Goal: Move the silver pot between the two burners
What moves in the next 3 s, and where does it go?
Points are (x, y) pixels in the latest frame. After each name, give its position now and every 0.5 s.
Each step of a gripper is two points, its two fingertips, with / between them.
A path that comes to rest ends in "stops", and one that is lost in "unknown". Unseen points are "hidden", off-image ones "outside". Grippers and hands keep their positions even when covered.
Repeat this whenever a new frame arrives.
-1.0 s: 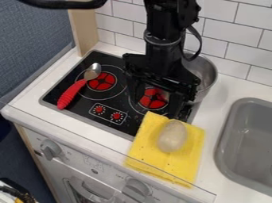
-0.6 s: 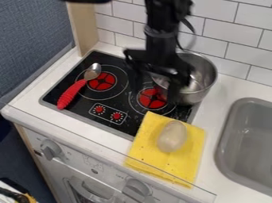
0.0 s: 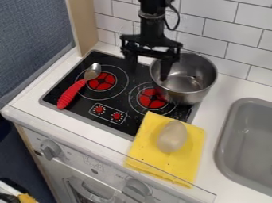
silver pot: (184, 78) (184, 78) (191, 84) (164, 70) (137, 56) (132, 60) (128, 63)
black robot gripper: (132, 71)/(163, 81) (139, 88)/(164, 89) (153, 91)/(162, 89) (129, 74)/(138, 74) (105, 56)/(113, 58) (100, 60)/(110, 62) (94, 64)/(108, 66)

